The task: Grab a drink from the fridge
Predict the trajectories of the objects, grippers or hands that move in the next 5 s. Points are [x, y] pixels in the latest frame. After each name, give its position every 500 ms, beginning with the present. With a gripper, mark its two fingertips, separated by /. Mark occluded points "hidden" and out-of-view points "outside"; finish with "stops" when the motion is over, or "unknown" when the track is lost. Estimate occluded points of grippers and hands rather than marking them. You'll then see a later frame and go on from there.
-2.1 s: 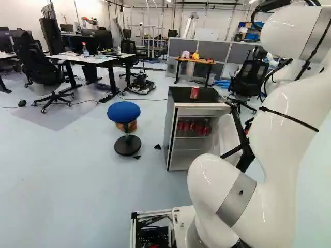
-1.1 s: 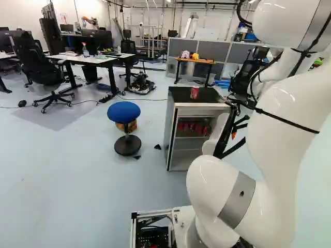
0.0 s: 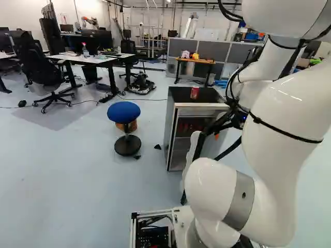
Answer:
black mini fridge door: [206, 154] [204, 153] [202, 151] [201, 148] [200, 146] [200, 143] [199, 141] stops
robot's right gripper: [217, 140]/[243, 151] [208, 138]/[234, 148] [200, 134]/[224, 141] [193, 128]/[216, 133] [188, 124]/[209, 127] [185, 119]/[205, 122] [183, 115]/[203, 118] [183, 113]/[202, 115] [184, 116]/[204, 119] [185, 118]/[206, 121] [188, 116]/[209, 119]

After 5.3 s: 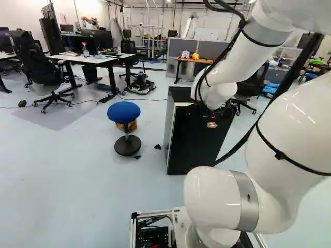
robot's right gripper: [189, 113]/[211, 116] [191, 104]/[212, 107] [191, 98]/[212, 101] [190, 95]/[210, 97] [189, 91]/[208, 94] [188, 89]/[207, 91] [187, 88]/[206, 90] [188, 87]/[206, 89] [188, 88]/[205, 90] stops

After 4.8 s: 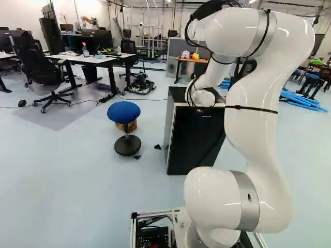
robot's right gripper: [188, 90]/[205, 92] [190, 90]/[202, 92] [193, 90]/[199, 90] [193, 85]/[200, 86] [193, 85]/[200, 86] [191, 86]/[198, 87] [187, 88]/[195, 89] [183, 93]/[190, 94] [179, 101]/[187, 101] [177, 107]/[185, 108] [176, 111]/[184, 111]

